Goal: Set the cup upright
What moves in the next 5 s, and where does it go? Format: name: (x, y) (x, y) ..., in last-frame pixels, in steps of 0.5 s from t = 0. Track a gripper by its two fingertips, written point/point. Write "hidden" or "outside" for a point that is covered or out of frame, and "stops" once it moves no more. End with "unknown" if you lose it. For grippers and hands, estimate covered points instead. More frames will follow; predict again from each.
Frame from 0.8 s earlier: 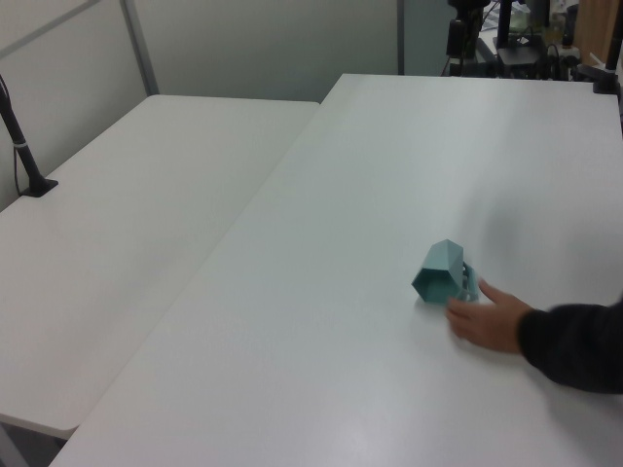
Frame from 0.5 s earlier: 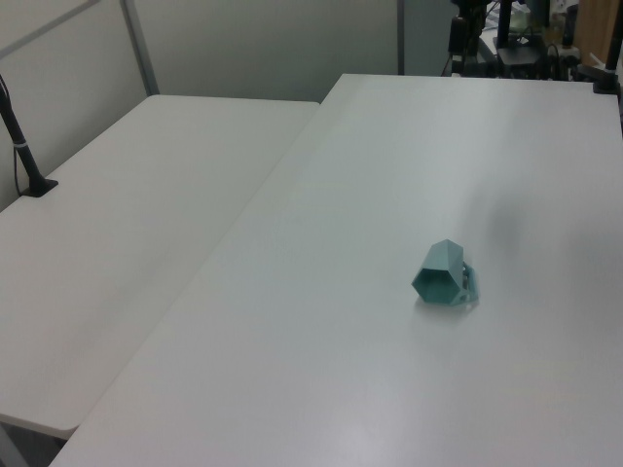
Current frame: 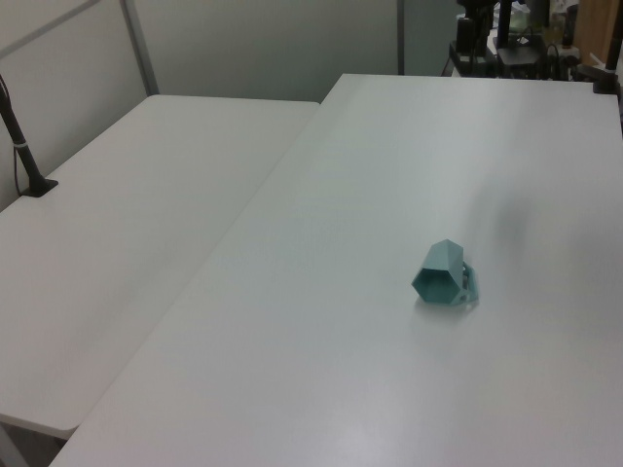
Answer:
teal hexagonal mug: (444, 273) (444, 273) (444, 273) (444, 273) (444, 273) (444, 273) hidden hidden hidden hidden (425, 225)
gripper: (482, 55)/(467, 71) (461, 72)/(444, 92) (427, 141)/(407, 178) (425, 176)/(405, 221) (434, 207)/(416, 256) (436, 229)/(420, 279) (444, 245)/(431, 293) (451, 251)/(440, 294) (440, 249)/(437, 260) (441, 249)/(439, 257) (434, 232)/(433, 236)

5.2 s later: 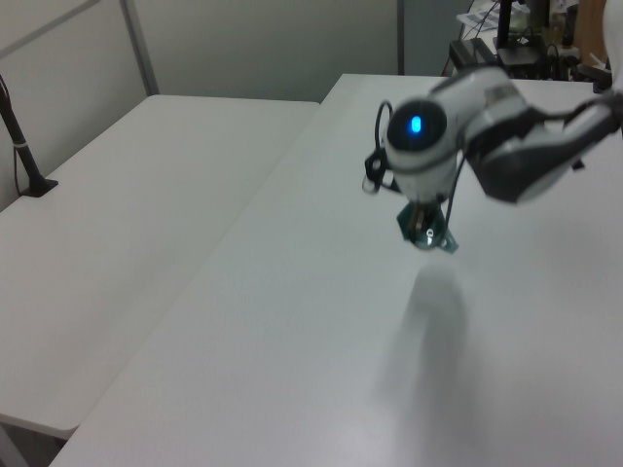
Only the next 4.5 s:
teal hexagonal mug: (425, 225) (424, 185) (442, 164) (443, 170) (443, 179) (445, 186) stops
gripper: (434, 208)/(433, 211) (433, 166)/(432, 169) (451, 150)/(450, 151) (452, 154)/(450, 156) (452, 164)/(451, 166) (454, 173)/(453, 175) (457, 164)/(447, 177) (456, 128)/(439, 148) (457, 51)/(437, 67) (484, 35)/(469, 51)

